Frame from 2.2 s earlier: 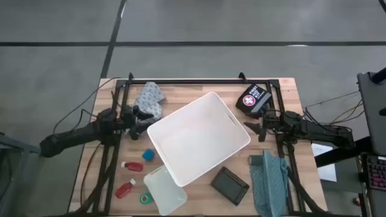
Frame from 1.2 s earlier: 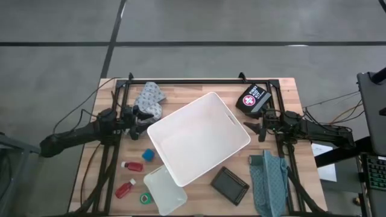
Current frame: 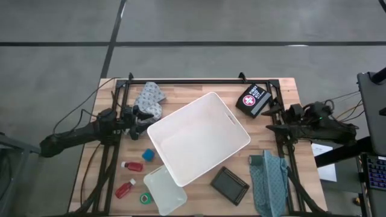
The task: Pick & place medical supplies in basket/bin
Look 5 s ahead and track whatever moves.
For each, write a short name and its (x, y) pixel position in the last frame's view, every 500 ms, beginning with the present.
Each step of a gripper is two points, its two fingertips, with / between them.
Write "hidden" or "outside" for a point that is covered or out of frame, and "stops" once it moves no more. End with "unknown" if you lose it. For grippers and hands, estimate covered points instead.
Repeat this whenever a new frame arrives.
robot's left gripper: (154, 116)/(154, 124) (154, 116)/(154, 124) (154, 116)/(154, 124) (154, 116)/(154, 124) (154, 116)/(154, 124) (154, 116)/(154, 124) (154, 116)/(154, 124) (154, 117)/(154, 124) (154, 116)/(154, 123) (145, 110)/(146, 118) (147, 114)/(148, 122)
robot's right gripper: (265, 126)/(261, 115) (258, 130)/(253, 118) (255, 131)/(250, 119) (285, 147)/(273, 137) stops

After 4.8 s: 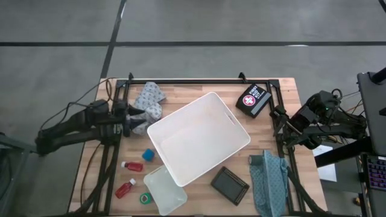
robot's left gripper: (145, 112)/(147, 121) (148, 119)/(149, 128) (142, 130)/(142, 140) (142, 144)/(145, 155) (138, 151)/(144, 159) (142, 151)/(148, 159) (143, 150)/(149, 158) (145, 151)/(151, 159) stops

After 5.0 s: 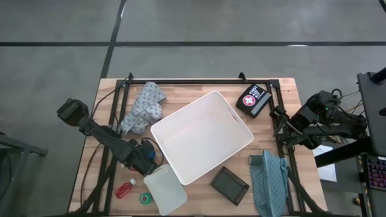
blue bandage roll: (150, 155) (147, 151) (147, 150) (147, 155) (148, 164) (150, 172) (155, 176) (160, 178) (161, 178) (164, 177) (164, 175)
small translucent plastic container: (166, 189) (166, 187) (166, 187) (166, 187) (166, 187) (166, 187) (166, 187) (166, 187) (163, 183) (160, 181) (159, 181)
robot's left gripper: (145, 152)/(150, 158) (143, 149)/(148, 155) (145, 146)/(150, 152) (147, 151)/(150, 159) (147, 163)/(148, 172) (148, 170)/(147, 180) (154, 172)/(152, 182) (160, 174)/(158, 183) (161, 173)/(158, 181) stops

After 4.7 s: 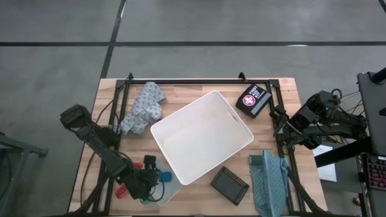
robot's left gripper: (161, 171)/(158, 183) (161, 168)/(159, 182) (154, 170)/(151, 186) (145, 180)/(142, 196) (141, 191)/(138, 208) (142, 194)/(139, 211) (145, 192)/(142, 208) (145, 190)/(143, 206) (145, 188)/(144, 203) (146, 190)/(144, 206) (146, 191)/(144, 204)

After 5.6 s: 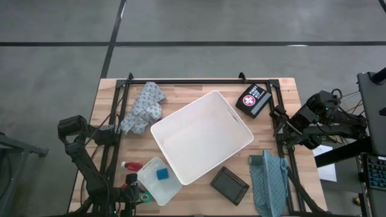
green tape roll: (145, 197) (145, 195) (144, 193) (146, 188) (149, 180) (150, 175) stops
robot's left gripper: (146, 193)/(145, 202) (145, 196)/(144, 205) (143, 195)/(141, 204) (151, 176)/(151, 185) (150, 172)/(150, 180) (150, 171)/(151, 179) (150, 171)/(151, 180) (149, 169)/(151, 182) (150, 169)/(151, 183) (152, 174)/(152, 189) (159, 174)/(157, 190)

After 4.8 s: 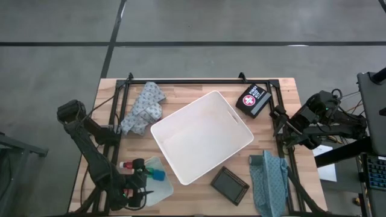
robot's left gripper: (155, 175)/(154, 191) (162, 171)/(161, 187) (162, 172)/(162, 191) stops
robot's right gripper: (286, 147)/(274, 137) (286, 147)/(273, 137) (286, 148)/(273, 137) (286, 147)/(273, 137) (286, 147)/(274, 137) (286, 147)/(274, 137) (286, 148)/(273, 137) (286, 147)/(273, 137) (272, 138)/(263, 127) (262, 142)/(256, 133) (268, 143)/(262, 135)

